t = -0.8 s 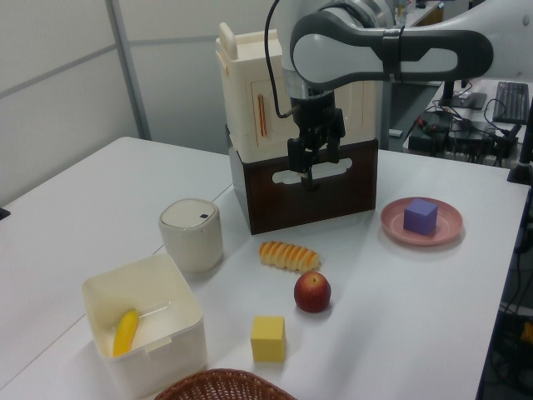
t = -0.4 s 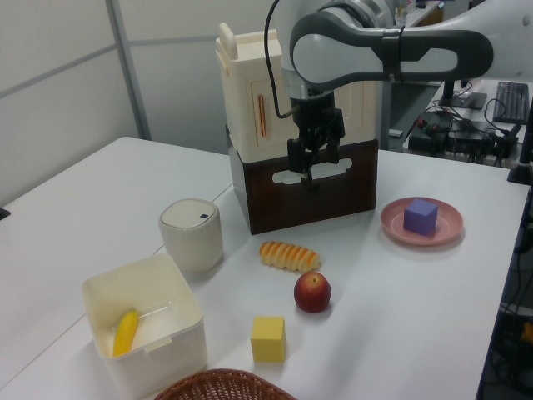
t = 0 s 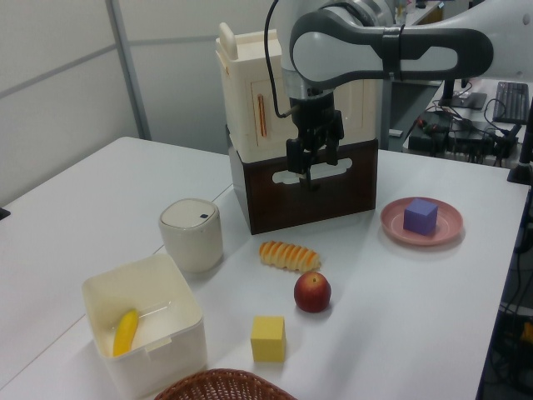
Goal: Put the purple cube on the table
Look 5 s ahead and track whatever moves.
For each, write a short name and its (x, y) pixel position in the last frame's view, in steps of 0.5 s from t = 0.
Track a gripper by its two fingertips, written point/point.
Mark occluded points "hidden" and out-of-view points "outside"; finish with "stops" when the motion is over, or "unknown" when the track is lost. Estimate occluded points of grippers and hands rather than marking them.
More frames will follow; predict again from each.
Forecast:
purple cube: (421, 217) (421, 217) (421, 217) (421, 217) (421, 217) (421, 217) (418, 215) (401, 196) (347, 228) (305, 249) (278, 270)
gripper: (332, 164)/(308, 186) (364, 144)/(344, 163) (424, 123)/(407, 139) (443, 157)/(428, 174) (437, 190)/(424, 208) (428, 204)/(416, 223) (425, 211)/(416, 223) (406, 192)/(397, 205) (343, 219)/(333, 234) (309, 247)/(299, 263) (292, 247)/(276, 267)

